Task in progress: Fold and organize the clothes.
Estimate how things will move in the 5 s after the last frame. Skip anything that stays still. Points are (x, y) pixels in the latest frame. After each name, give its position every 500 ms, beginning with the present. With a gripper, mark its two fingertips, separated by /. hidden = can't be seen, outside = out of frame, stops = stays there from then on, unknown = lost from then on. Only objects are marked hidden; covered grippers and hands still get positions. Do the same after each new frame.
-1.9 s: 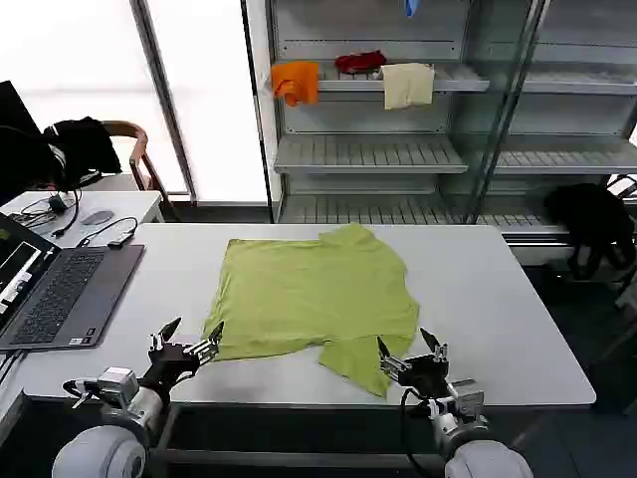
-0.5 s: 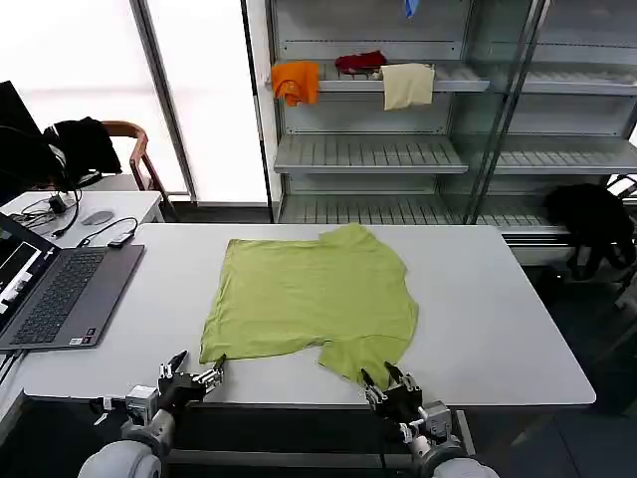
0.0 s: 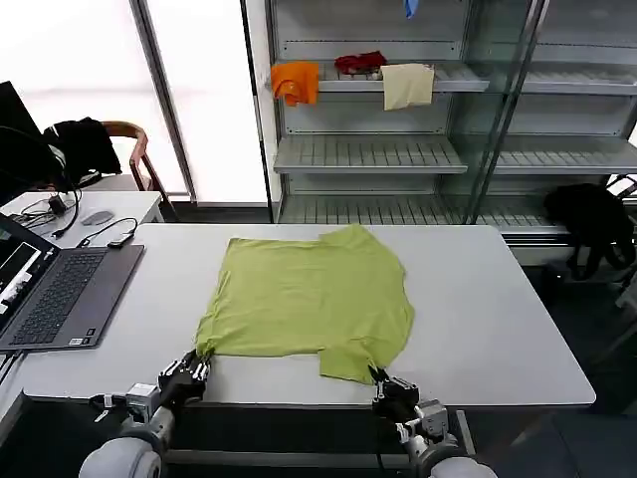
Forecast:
green T-shirt: (310, 301) (307, 303) (310, 292) (310, 283) (309, 280) (308, 279) (308, 279) (307, 279) (307, 279) (306, 281) (304, 293)
robot's left gripper: (204, 352)/(204, 352) (201, 349)/(202, 350) (211, 323)/(211, 323) (209, 295)/(209, 295) (199, 287)/(221, 290) (192, 286)/(224, 291) (188, 289)/(220, 293) (189, 298)/(221, 302) (197, 301)/(214, 302) (209, 306)/(209, 306) (213, 312)/(213, 312)
robot's right gripper: (372, 359)/(372, 359) (381, 344)/(381, 344) (377, 310)/(377, 310) (366, 289)/(366, 289) (349, 283)/(378, 276) (350, 273)/(381, 265) (363, 267)/(394, 260) (379, 292)/(410, 285) (396, 307)/(396, 307) stops

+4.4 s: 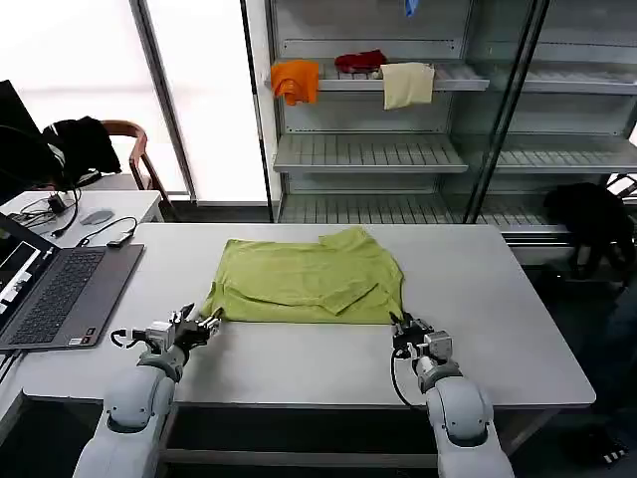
green T-shirt: (307, 279) (304, 290) (302, 302) (300, 314) (294, 324) (292, 328) (292, 328) (292, 328) (292, 328) (289, 326) (284, 325)
robot's left gripper: (208, 305)/(208, 305) (213, 312)/(213, 312) (202, 318)/(202, 318) (186, 345)/(186, 345) (158, 357)/(196, 358) (135, 334)/(174, 333) (165, 290)/(199, 293) (188, 274)/(218, 278) (194, 274)/(222, 277) (206, 277)/(213, 278) (212, 280)/(212, 280)
robot's right gripper: (395, 307)/(395, 307) (397, 308)/(397, 308) (401, 316)/(401, 316) (397, 344)/(397, 344) (377, 362)/(412, 352) (380, 327)/(416, 318) (353, 282)/(385, 275) (343, 265)/(372, 260) (345, 269)/(373, 263) (355, 268)/(355, 268) (351, 269)/(351, 269)

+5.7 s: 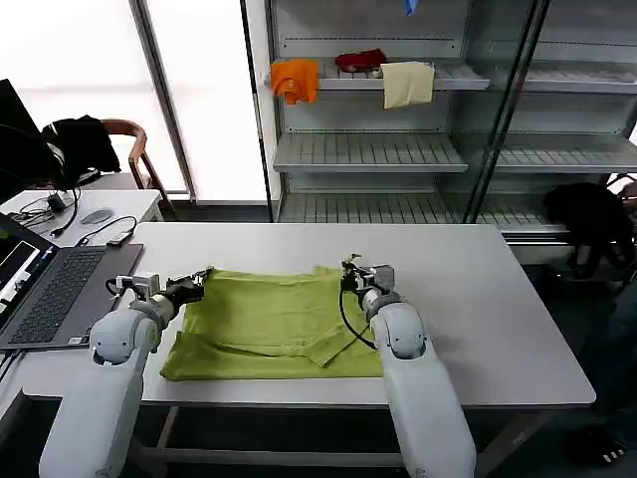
green T-shirt: (282, 324) (281, 329) (280, 339) (281, 342) (282, 345) (285, 345) (285, 345) (287, 345) (290, 345) (286, 343) (248, 337)
robot's left gripper: (208, 269)/(209, 269) (201, 277)/(202, 277) (197, 299)/(197, 299) (193, 311)/(194, 311) (181, 313)/(211, 320) (175, 310)/(206, 317) (166, 319)/(199, 322) (165, 329)/(198, 326) (188, 332)/(189, 332) (197, 330)/(197, 330) (148, 305)/(148, 305)
robot's right gripper: (345, 260)/(345, 260) (358, 274)/(358, 274) (352, 295)/(352, 295) (343, 318)/(370, 307) (350, 325)/(380, 312) (365, 324)/(396, 311) (363, 295)/(398, 285) (360, 281)/(394, 273) stops

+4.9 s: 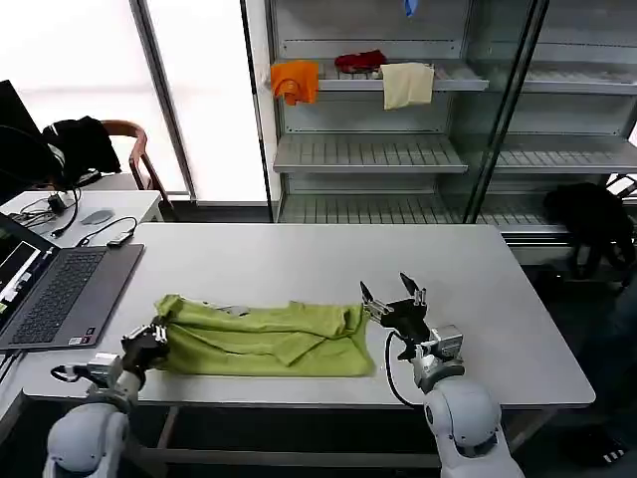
green T-shirt: (264, 339) (184, 332) (216, 334) (234, 334) (236, 336) (238, 336) stops
robot's left gripper: (164, 309)/(164, 309) (98, 286)/(98, 286) (182, 288)/(182, 288) (251, 300)/(251, 300) (257, 305)/(289, 318) (276, 316)/(307, 328) (283, 310)/(315, 321) (196, 302)/(230, 306) (167, 311)/(200, 313) (179, 321)/(210, 323) (204, 329)/(205, 329)
robot's right gripper: (362, 279)/(397, 271) (361, 286)/(394, 278) (366, 290)/(400, 281) (370, 294)/(404, 285) (368, 293)/(402, 284) (366, 295)/(401, 285) (367, 293)/(401, 284) (360, 291)/(395, 282) stops

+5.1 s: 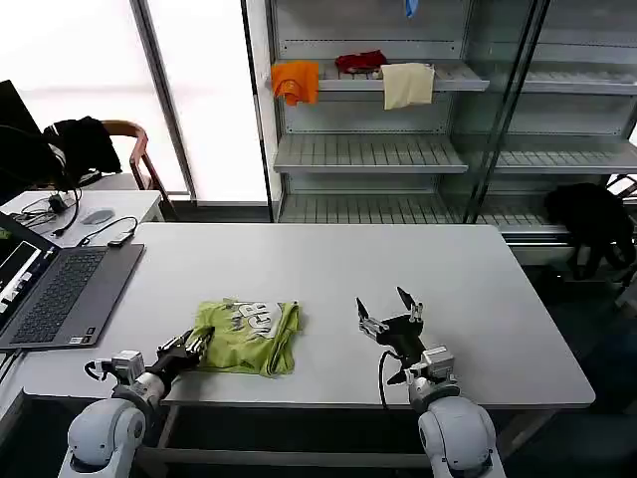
green T-shirt: (242, 337) (201, 324) (161, 311) (120, 298) (194, 314) (257, 307) (282, 310) (282, 310) (282, 311) (285, 314) (299, 323)
robot's left gripper: (204, 329)/(205, 329) (185, 314)/(186, 314) (101, 273)/(101, 273) (116, 260)/(117, 261) (237, 294)/(238, 295) (291, 271)/(321, 288) (315, 264)/(345, 279) (240, 260)/(272, 271) (171, 272)/(206, 277) (149, 277)/(185, 281) (140, 284)/(177, 287)
robot's right gripper: (359, 294)/(394, 284) (361, 294)/(396, 285) (360, 298)/(394, 289) (372, 309)/(405, 300) (393, 319)/(426, 311) (391, 308)/(426, 300) (375, 304)/(409, 297) (336, 313)/(365, 308) (330, 324)/(330, 324) (330, 329)/(330, 329) (346, 336)/(346, 336)

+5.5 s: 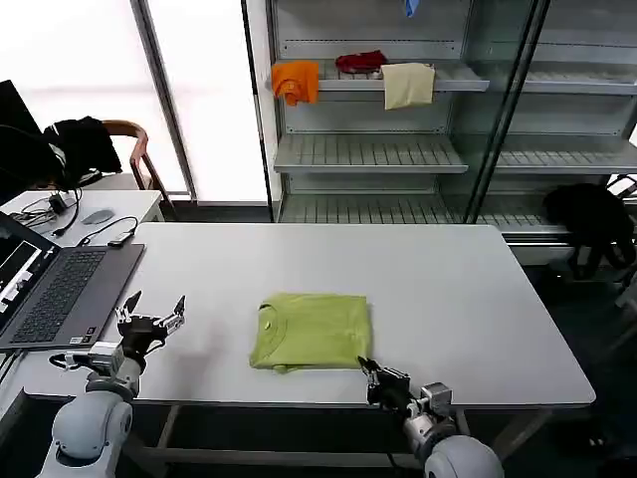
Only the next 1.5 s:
robot's right gripper: (345, 357)/(374, 348) (356, 354)/(387, 345) (404, 333)/(437, 325) (437, 320)/(472, 313)

